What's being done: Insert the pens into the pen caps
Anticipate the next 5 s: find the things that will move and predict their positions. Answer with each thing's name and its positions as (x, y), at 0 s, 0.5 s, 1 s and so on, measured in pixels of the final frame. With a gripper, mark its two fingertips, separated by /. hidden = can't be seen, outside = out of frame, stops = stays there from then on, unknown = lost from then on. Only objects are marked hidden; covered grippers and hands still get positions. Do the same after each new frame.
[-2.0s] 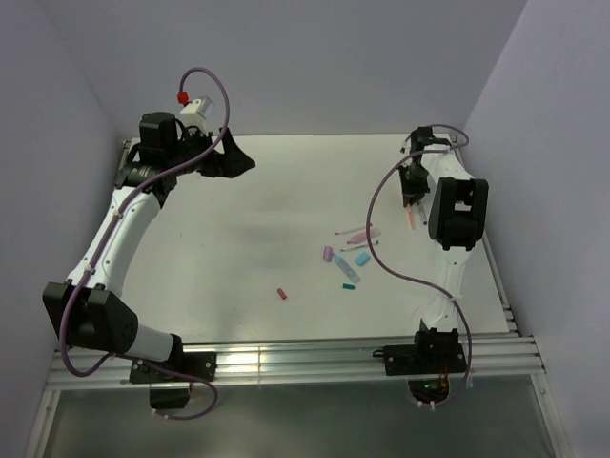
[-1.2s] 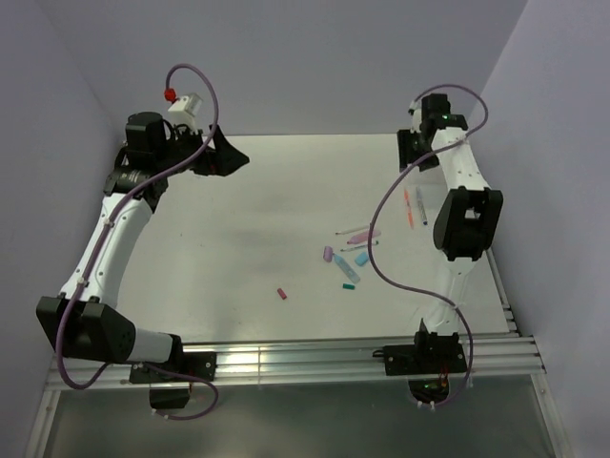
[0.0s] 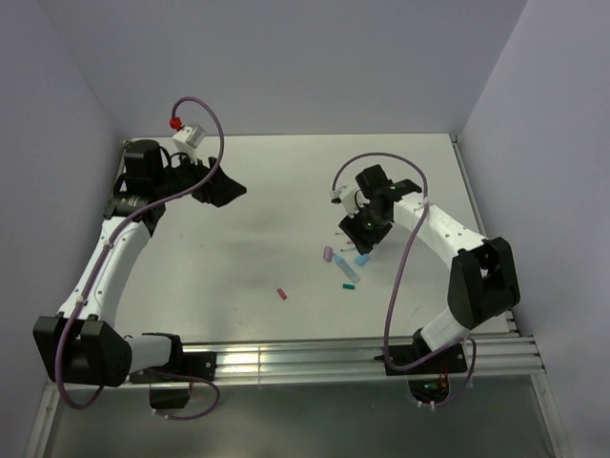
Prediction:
light blue highlighter: (347, 268) (347, 268) (347, 268) (342, 243) (329, 229) (304, 238) (287, 248) (286, 258) hidden hidden hidden
robot's left gripper: (224, 179)/(244, 188) (225, 178)/(245, 186) (223, 176)/(244, 184) (223, 175)/(244, 183) (239, 181)/(246, 196) (243, 208)/(240, 240) (274, 236)/(263, 259) (278, 245)/(273, 253) (278, 257)/(275, 261) (278, 260)/(275, 265) (272, 244)/(271, 250)
robot's right gripper: (360, 253)/(371, 241) (347, 269)/(357, 257) (343, 273)/(352, 262) (346, 271)/(350, 267) (329, 202)/(333, 198) (297, 237)/(299, 234) (284, 256)/(285, 253) (281, 265)/(282, 262) (281, 271)/(285, 264) (285, 272)/(290, 266) (290, 256)/(294, 252)

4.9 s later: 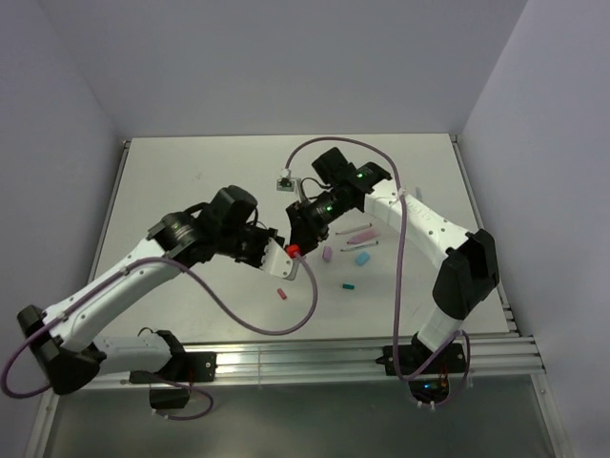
light blue highlighter: hidden hidden (282, 274) (283, 284) (282, 291) (280, 293) (280, 295) (281, 295) (290, 261) (312, 188) (346, 179)
robot's left gripper: (275, 246)/(274, 251) (275, 253)/(274, 256) (274, 262)/(273, 263) (280, 267)/(279, 267) (276, 276)/(276, 277) (276, 281)/(276, 281) (276, 280)/(275, 280) (278, 278)/(278, 278) (280, 273)/(277, 274) (278, 251)/(275, 273) (348, 235)/(356, 255)
robot's right gripper: (288, 260)/(293, 255) (289, 260)/(290, 259) (287, 272)/(286, 269) (284, 282)/(284, 276) (285, 271)/(285, 266) (284, 292)/(283, 287) (283, 301)/(282, 297) (284, 303)/(284, 303) (283, 286)/(283, 285) (314, 190)/(315, 190) (395, 161)/(398, 160)

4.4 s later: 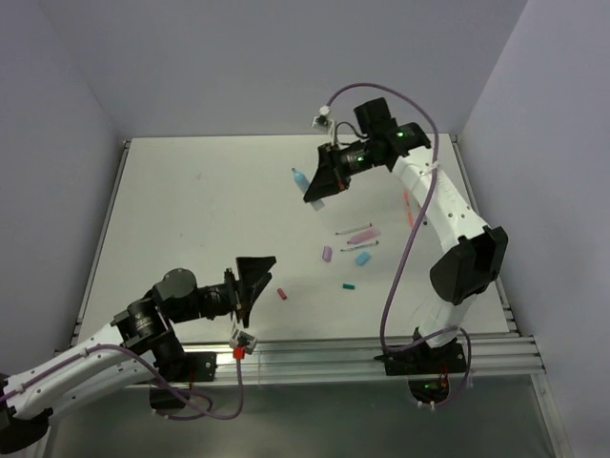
light blue highlighter: (308, 189) (342, 180) (375, 171) (409, 161) (409, 163) (408, 165) (398, 171) (351, 204) (307, 262) (302, 272) (298, 274)
light blue cap: (362, 259) hidden hidden hidden hidden hidden hidden (282, 232) (260, 252) (266, 254) (269, 256)
robot's left gripper: (275, 259)/(271, 275) (346, 223)/(354, 246) (357, 263)/(366, 273) (355, 255)/(366, 265) (353, 258)/(363, 267) (357, 257)/(361, 261) (342, 246)/(347, 253) (265, 231)/(265, 240) (257, 250)/(254, 255) (264, 249)/(260, 255) (265, 249)/(261, 255)
robot's right gripper: (304, 200)/(305, 199) (388, 161)/(391, 160) (404, 165)/(407, 164) (402, 169)/(405, 168) (402, 172)/(405, 171) (402, 174)/(405, 173) (400, 175)/(402, 174) (339, 222)/(340, 220) (306, 277)/(306, 274) (307, 286)/(307, 284) (302, 284)/(303, 281)

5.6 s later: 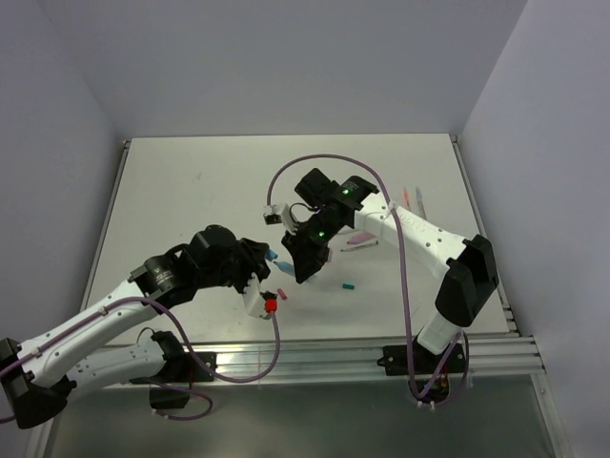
light blue highlighter: (295, 271) (292, 266) (289, 260) (285, 247) (282, 235) (278, 224) (275, 215) (272, 206) (261, 208) (255, 208) (253, 209)
light blue cap: (271, 255) (272, 254) (272, 253) hidden hidden hidden hidden (258, 186) (246, 188) (241, 189) (239, 190)
robot's left gripper: (267, 247)/(263, 254) (267, 248)/(263, 256) (267, 244)/(263, 252) (259, 235)/(255, 243) (268, 217)/(250, 246) (223, 181)/(228, 222) (199, 133)/(218, 148) (218, 155)/(224, 163) (231, 166)/(232, 174) (245, 170)/(244, 176) (247, 174)/(246, 175)
robot's right gripper: (298, 281)/(299, 278) (295, 276)/(296, 273) (288, 269)/(289, 267) (278, 260)/(279, 258) (272, 246)/(272, 243) (279, 221)/(280, 218) (279, 217)/(280, 214) (271, 217)/(271, 215) (257, 219)/(257, 217) (250, 222)/(250, 219) (249, 222)/(249, 219)

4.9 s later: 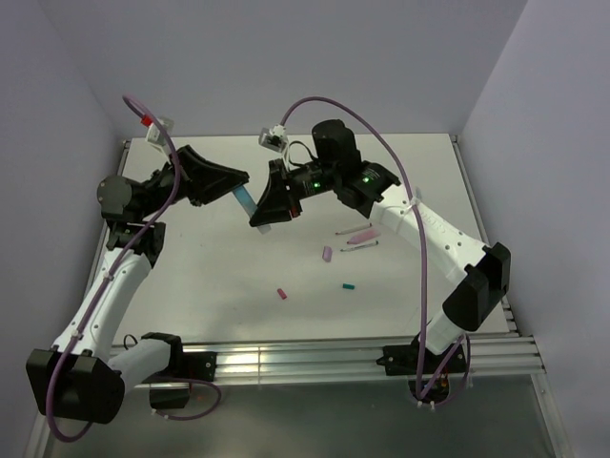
light blue highlighter: (253, 209) (254, 212) (258, 218) (260, 213) (263, 212) (266, 228) (261, 230) (257, 223) (258, 220) (265, 217) (281, 210)
light blue cap: (239, 190) (241, 193) (247, 198) (248, 193) (251, 192) (257, 207) (252, 209) (247, 202) (247, 199) (254, 196) (271, 190)
robot's left gripper: (247, 175)/(247, 176) (249, 177)/(249, 178) (256, 184)/(256, 185) (256, 174)/(257, 176) (258, 174)/(259, 176) (269, 197)/(269, 199) (261, 196)/(261, 197) (257, 186)/(257, 187) (257, 186)/(257, 187) (256, 182)/(256, 184) (256, 180)/(256, 182)
robot's right gripper: (249, 222)/(249, 219) (249, 224)/(249, 222) (255, 228)/(255, 226) (257, 218)/(258, 216) (258, 218)/(259, 215) (264, 196)/(265, 191) (270, 207)/(273, 197) (265, 216)/(267, 205) (257, 215)/(258, 208) (254, 214)/(255, 211) (253, 213)/(253, 213)

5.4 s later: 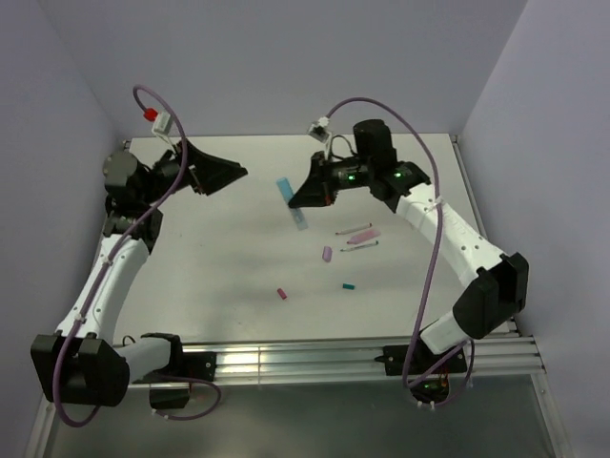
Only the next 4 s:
light blue highlighter: (294, 205) (368, 198) (403, 209) stops
light blue cap: (284, 185) hidden hidden hidden (401, 198) (401, 198) (401, 198) hidden hidden
robot's left gripper: (239, 164)/(246, 168) (207, 162)/(232, 163) (209, 170)/(234, 170) (210, 174)/(235, 173) (210, 175)/(235, 175) (218, 180)/(240, 187) (228, 186)/(245, 193) stops
robot's right gripper: (289, 203)/(290, 202) (392, 199)/(394, 198) (397, 201)/(400, 201) (402, 209)/(404, 209) (403, 209)/(410, 208) (393, 186)/(402, 179) (355, 214)/(355, 207) (352, 223)/(352, 216) (353, 228)/(351, 221)

